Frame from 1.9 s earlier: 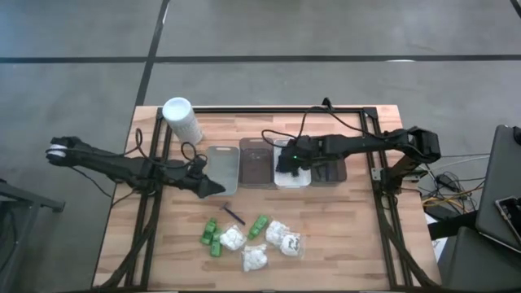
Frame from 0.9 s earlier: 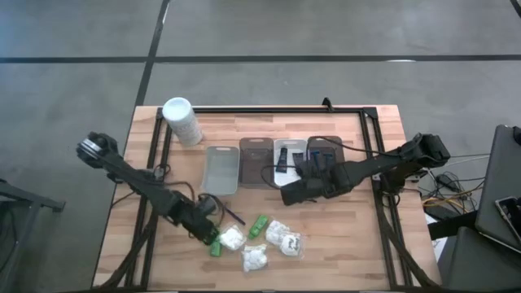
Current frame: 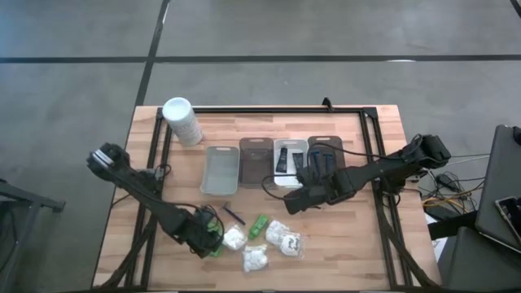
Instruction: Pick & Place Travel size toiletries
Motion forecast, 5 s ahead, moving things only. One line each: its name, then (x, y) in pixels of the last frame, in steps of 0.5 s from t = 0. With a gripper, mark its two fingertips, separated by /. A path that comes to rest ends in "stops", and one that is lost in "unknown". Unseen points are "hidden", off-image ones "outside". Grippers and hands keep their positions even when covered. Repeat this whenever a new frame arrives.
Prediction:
small green bottle: (212, 230) (213, 229) (215, 222) (220, 190) (223, 166) (227, 176) stops
robot's left gripper: (203, 232)/(215, 241) (203, 233)/(211, 243) (206, 233)/(210, 239) (218, 190)/(223, 193) (220, 170)/(227, 170) (221, 176)/(231, 178) (206, 220)/(216, 226) (210, 248)/(221, 255) (213, 249)/(225, 255) (210, 244)/(216, 247) (213, 208)/(219, 211)
robot's right gripper: (288, 198)/(303, 190) (289, 197)/(303, 190) (287, 196)/(301, 188) (287, 187)/(300, 181) (288, 187)/(303, 180) (288, 187)/(303, 180) (291, 187)/(307, 180) (293, 189)/(307, 181) (298, 192)/(313, 181) stops

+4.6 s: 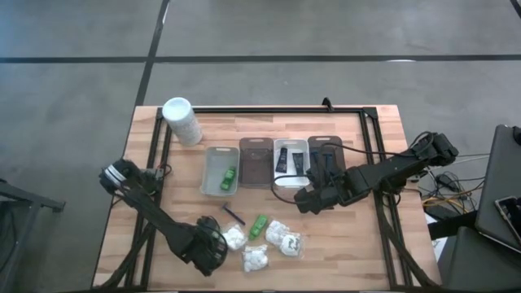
robot's left gripper: (208, 242)/(214, 245) (215, 195)/(221, 197) (221, 171)/(227, 173) (217, 172)/(228, 176) (232, 190)/(239, 198) (247, 208)/(255, 217) (258, 220)/(268, 230) (255, 220)/(265, 229) (252, 220)/(261, 230) (253, 224)/(259, 231) (239, 217)/(244, 223)
robot's right gripper: (299, 192)/(313, 182) (299, 185)/(314, 176) (299, 183)/(314, 177) (299, 183)/(315, 177) (299, 183)/(315, 177) (299, 186)/(316, 179) (303, 190)/(319, 182) (305, 193)/(321, 184) (305, 192)/(321, 184) (307, 192)/(323, 183) (308, 188)/(324, 179)

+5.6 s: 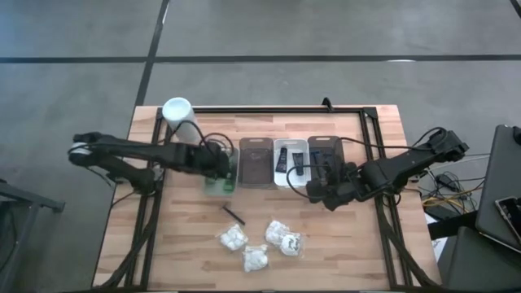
dark blue razor: (233, 214) (233, 214) (233, 214) (233, 214) (233, 214) (233, 214) hidden hidden hidden (241, 212) (265, 184)
robot's left gripper: (223, 168)/(230, 169) (218, 167)/(227, 168) (228, 172)/(238, 179) (220, 215)/(221, 231) (218, 208)/(217, 224) (232, 217)/(225, 227) (240, 215)/(235, 224) (240, 210)/(236, 216) (237, 213)/(235, 216) (238, 213)/(238, 215) (262, 177)/(262, 178)
robot's right gripper: (308, 183)/(325, 175) (308, 182)/(325, 175) (302, 187)/(318, 180) (282, 215)/(294, 203) (262, 214)/(276, 201) (269, 204)/(285, 194) (271, 201)/(287, 191) (272, 206)/(288, 195) (275, 207)/(291, 195) (275, 202)/(291, 190) (293, 180)/(307, 168)

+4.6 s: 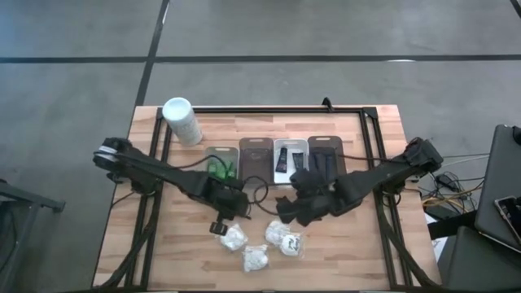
dark blue razor: (241, 212) (270, 179) (285, 180) (290, 173) (290, 173) (292, 174) (293, 175) (295, 173) (316, 174) (323, 168) (326, 167)
robot's left gripper: (239, 213)/(239, 215) (267, 173)/(268, 174) (287, 176)/(287, 178) (290, 172)/(290, 173) (290, 171)/(290, 173) (291, 175)/(290, 176) (291, 175)/(291, 177) (294, 167)/(291, 177) (275, 152)/(277, 172) (257, 157)/(258, 176) (245, 163)/(248, 180)
robot's right gripper: (277, 198)/(292, 186) (298, 179)/(312, 166) (304, 176)/(319, 162) (296, 180)/(308, 162) (291, 181)/(302, 165) (292, 177)/(298, 167) (294, 173)/(295, 172) (298, 171)/(298, 170) (328, 165)/(329, 164) (323, 153)/(324, 153) (325, 160)/(328, 160)

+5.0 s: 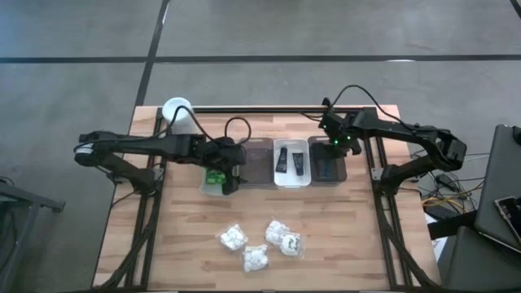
robot's left gripper: (245, 163)/(248, 180) (233, 171)/(234, 189) (224, 205)/(224, 218) (210, 227)/(218, 235) (208, 227)/(218, 231) (220, 237)/(229, 242) (219, 244)/(223, 248) (221, 236)/(224, 239) (225, 228)/(231, 232) (225, 232)/(228, 236) (228, 231)/(229, 233)
robot's right gripper: (325, 160)/(328, 160) (319, 160)/(329, 158) (311, 181)/(322, 176) (313, 210)/(327, 205) stops

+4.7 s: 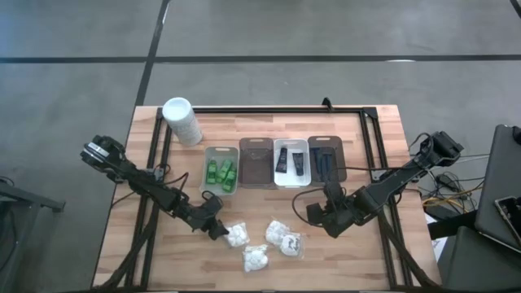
bag of cotton balls: (237, 235) (241, 236) (249, 205) (256, 167) (258, 149) stops
robot's left gripper: (227, 231)/(230, 234) (231, 232)/(231, 233) (241, 214)/(241, 215) (250, 158)/(250, 158) (254, 147)/(254, 147) (247, 136)/(249, 143) (247, 146)/(246, 158) (244, 221)/(240, 233) (251, 241)/(247, 252) (254, 244)/(251, 256) (257, 236)/(254, 248)
robot's right gripper: (310, 211)/(325, 208) (311, 211)/(324, 208) (312, 211)/(323, 209) (311, 211)/(323, 208) (311, 210)/(324, 208) (309, 211)/(325, 209) (310, 217)/(326, 213) (310, 217)/(325, 212) (310, 221)/(325, 215) (313, 224)/(326, 218) (313, 224)/(327, 217)

